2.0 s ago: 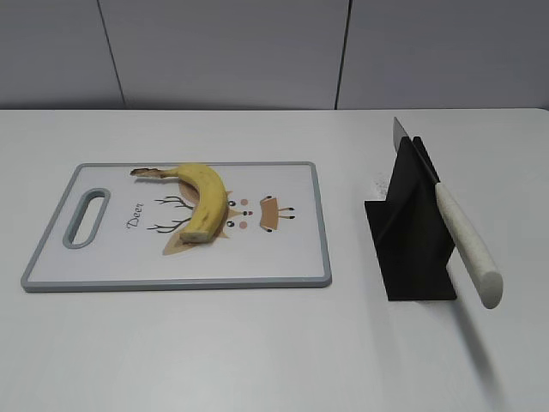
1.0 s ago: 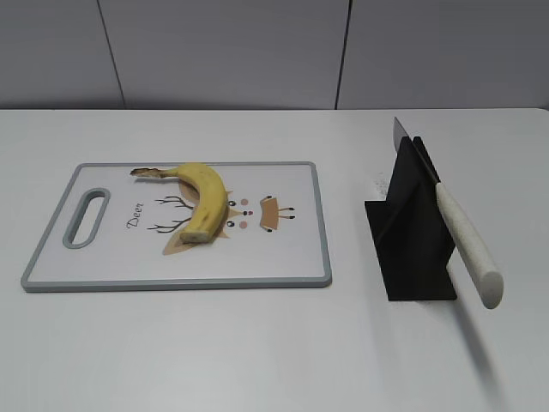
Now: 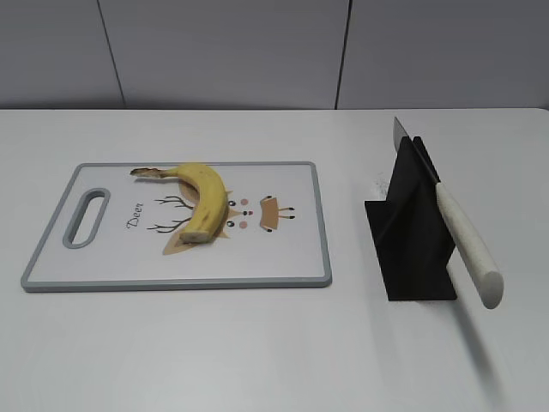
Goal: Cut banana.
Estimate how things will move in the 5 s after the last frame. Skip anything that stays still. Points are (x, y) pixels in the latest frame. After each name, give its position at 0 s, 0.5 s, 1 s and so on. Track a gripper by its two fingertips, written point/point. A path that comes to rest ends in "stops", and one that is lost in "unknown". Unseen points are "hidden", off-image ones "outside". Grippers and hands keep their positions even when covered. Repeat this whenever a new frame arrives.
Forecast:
robot's right gripper: outside outside outside outside (546, 237)/outside (501, 249)/outside (461, 230)/(518, 227) (452, 247)/(505, 242) (438, 266)/(490, 261) (439, 279)/(474, 276) (449, 279)/(468, 277)

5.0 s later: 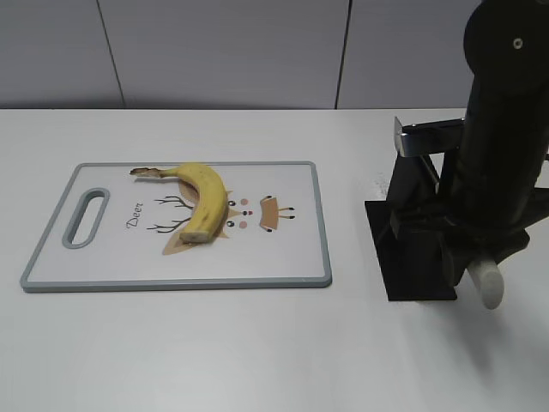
white-handled kitchen knife: (445, 204) (451, 201) (459, 192) (472, 176) (483, 150) (467, 116) (421, 81) (368, 74) (310, 91) (253, 108) (233, 118)
robot's left gripper: outside outside outside outside outside outside outside outside outside (19, 46)/(30, 89) (79, 88)/(81, 132)
robot's right gripper: (449, 279)/(468, 277) (452, 265)/(471, 264) (458, 245)/(478, 244) (472, 222)/(493, 221) (485, 192)/(507, 192) (482, 168)/(503, 165) (448, 96)/(465, 90) (383, 103)/(395, 95) (355, 113)/(362, 102) (318, 125)/(320, 115) (293, 138)/(294, 127)

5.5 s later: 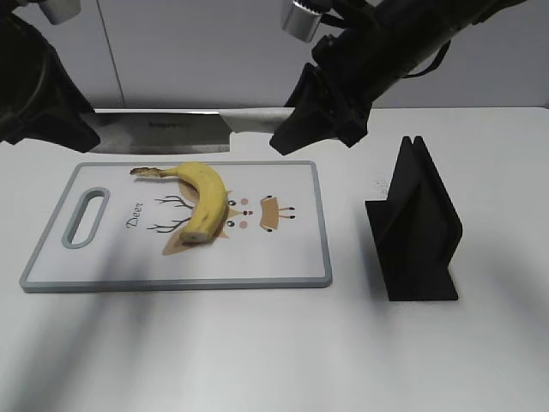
white-handled kitchen knife: (213, 129) (211, 127) (209, 128) (230, 156) (236, 187) (238, 198) (241, 204) (242, 204) (242, 206) stops
robot's left gripper: (92, 111)/(93, 147) (94, 117)/(95, 133) (93, 125)/(93, 130) (123, 150)/(123, 155) (134, 184)/(134, 188) (143, 196)/(143, 199) (149, 205)/(149, 208) (150, 205)/(150, 209) (149, 208)/(150, 211) (150, 211)/(150, 214) (152, 213)/(152, 216)
robot's right gripper: (277, 146)/(278, 136) (274, 141)/(275, 131) (277, 146)/(280, 136) (294, 179)/(297, 170) (297, 209)/(300, 200) (300, 218)/(304, 208) (302, 221)/(306, 211) (303, 219)/(307, 209) (303, 221)/(307, 211) (303, 225)/(306, 215) (303, 227)/(306, 217)

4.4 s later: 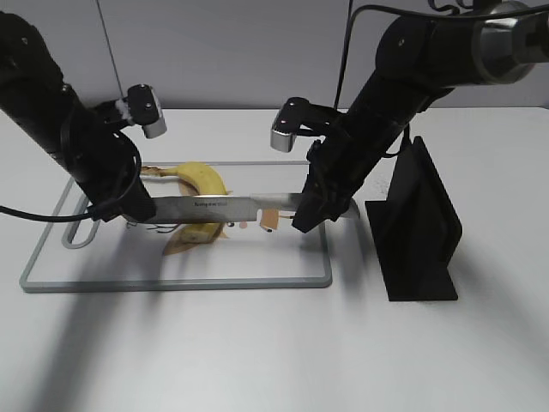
white-handled kitchen knife: (241, 209) (241, 209) (241, 210) (242, 216) (242, 223) (240, 212) (241, 214) (244, 206) (234, 168) (277, 122) (319, 75)
banana end piece: (196, 234) (196, 234) (199, 233) (198, 232) (196, 237) (192, 228) (193, 232) (198, 226) (183, 188) (214, 132) (246, 76)
robot's left gripper: (149, 210)/(150, 214) (152, 213)/(152, 216) (153, 218)/(153, 220) (157, 225)/(157, 228) (154, 229)/(154, 231) (150, 218)/(150, 220) (147, 215)/(147, 226) (128, 149)/(137, 193) (75, 109)/(98, 150) outside/(21, 95) outside
robot's right gripper: (303, 225)/(306, 215) (303, 227)/(306, 216) (304, 227)/(306, 215) (306, 238)/(307, 226) (305, 237)/(307, 226) (304, 225)/(306, 213) (305, 226)/(305, 216) (299, 217)/(300, 207) (288, 182)/(289, 172) (304, 138)/(308, 129) (334, 107)/(345, 104)

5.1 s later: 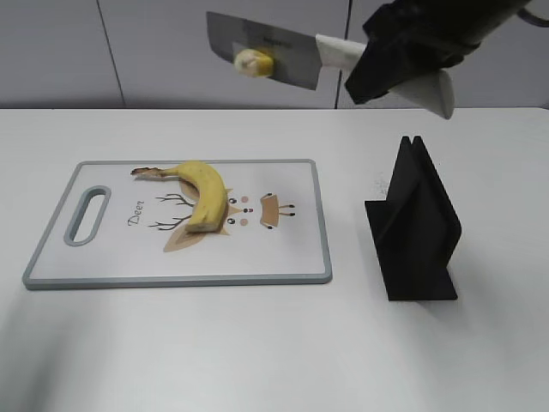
white-handled kitchen knife: (329, 64) (380, 81) (430, 99) (481, 117) (474, 136) (465, 154) (460, 164) (463, 158) (466, 153) (472, 161) (459, 184)
banana end piece: (254, 63) (307, 74) (360, 85) (413, 97) (410, 112) (405, 128) (404, 134) (408, 127) (412, 119) (423, 123) (420, 134)
robot's right gripper: (351, 95)/(363, 92) (401, 130)/(416, 128) (477, 147)/(495, 146) (501, 165)/(521, 165) (490, 161)/(509, 162) (470, 174)/(489, 176) (455, 217)/(473, 218) (454, 230)/(472, 232) (465, 190)/(483, 192) (468, 204)/(486, 207) (455, 220)/(473, 223)

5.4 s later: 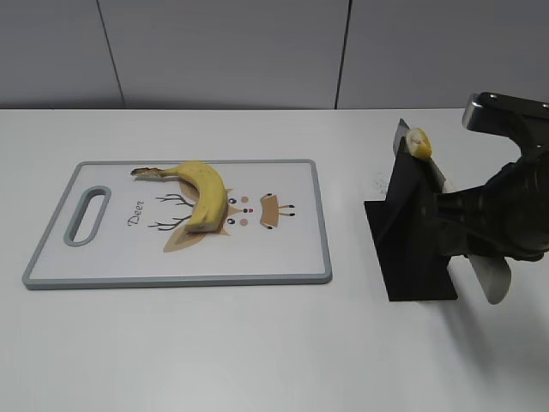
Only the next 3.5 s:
robot's right gripper: (444, 248)/(461, 251) (421, 258)/(490, 269) (461, 194)/(527, 189) outside outside outside stops

